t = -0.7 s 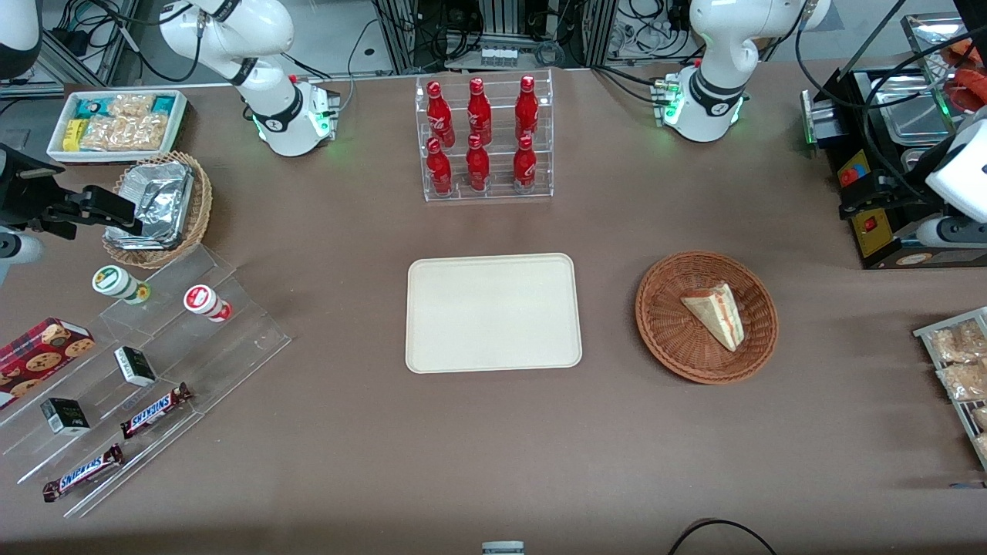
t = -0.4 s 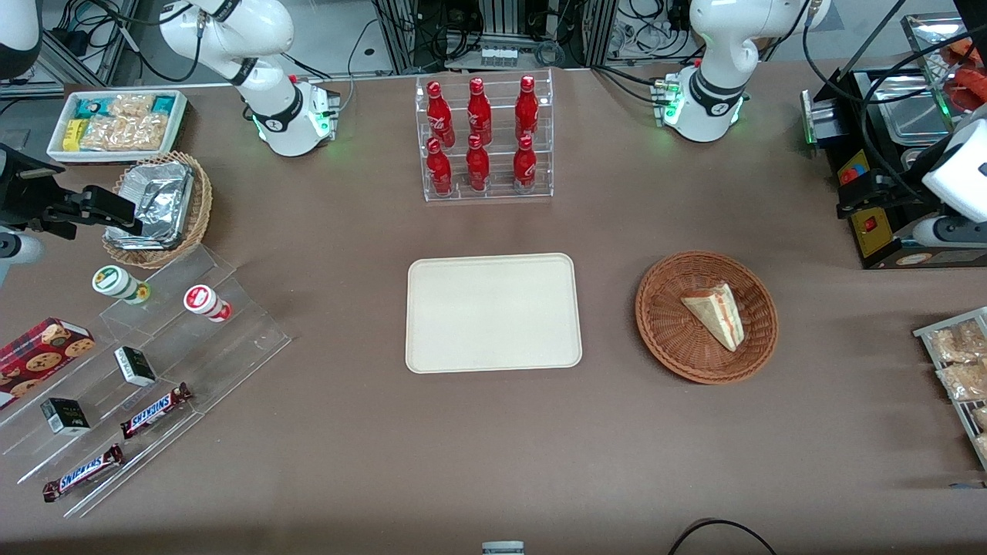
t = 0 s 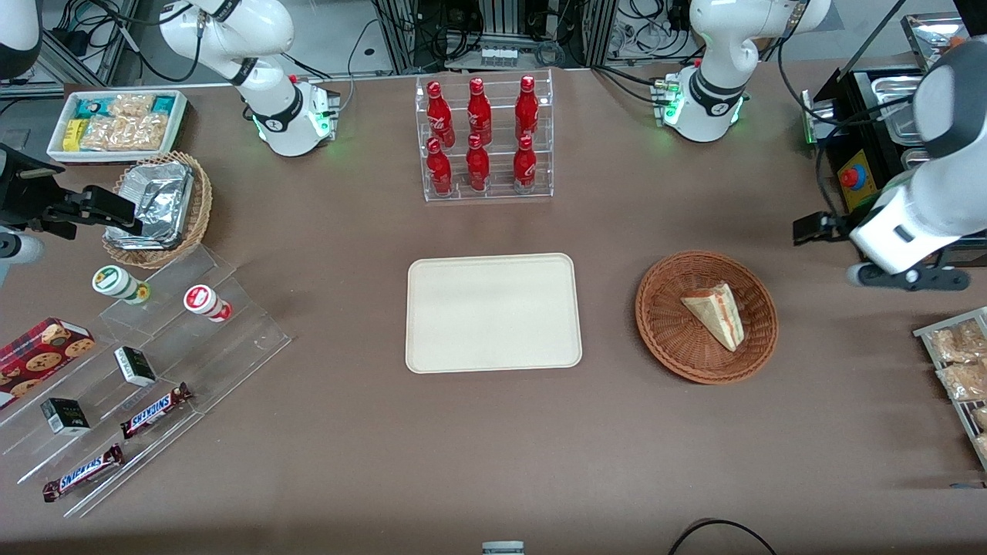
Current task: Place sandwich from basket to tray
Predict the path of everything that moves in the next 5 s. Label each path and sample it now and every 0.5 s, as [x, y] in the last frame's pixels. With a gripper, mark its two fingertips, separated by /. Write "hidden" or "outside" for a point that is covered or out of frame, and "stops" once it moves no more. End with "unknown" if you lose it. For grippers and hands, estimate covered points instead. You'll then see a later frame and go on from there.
wedge sandwich: [716, 315] [716, 315] [716, 315] [716, 315] [717, 315] [720, 315] [717, 312] [703, 303] [654, 304] [591, 308] [537, 308]
gripper: [800, 239]/[859, 241] [768, 269]/[820, 270] [727, 287]/[771, 275] [712, 306]/[747, 282] [706, 310]/[737, 284] [706, 310]/[728, 290] [725, 301]/[733, 293] [711, 286]/[717, 282] [663, 282]/[670, 280] [598, 288]/[605, 287] [537, 283]/[544, 282]

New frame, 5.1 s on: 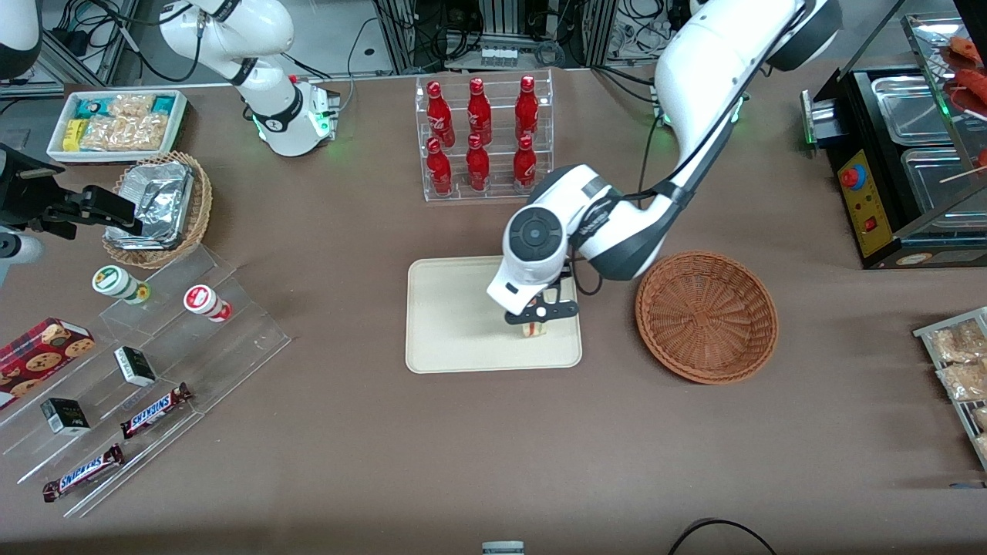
wedge sandwich: [529, 308] [511, 313] [501, 315] [492, 317] stops
gripper: [532, 284]/[539, 283] [509, 293]/[516, 292] [493, 296]/[499, 294] [487, 300]/[496, 298] [472, 304]/[507, 297] [464, 299]/[507, 290] [517, 306]/[563, 293] [600, 299]/[649, 289] [677, 264]/[732, 263] [759, 243]/[818, 261] [848, 242]/[918, 254]

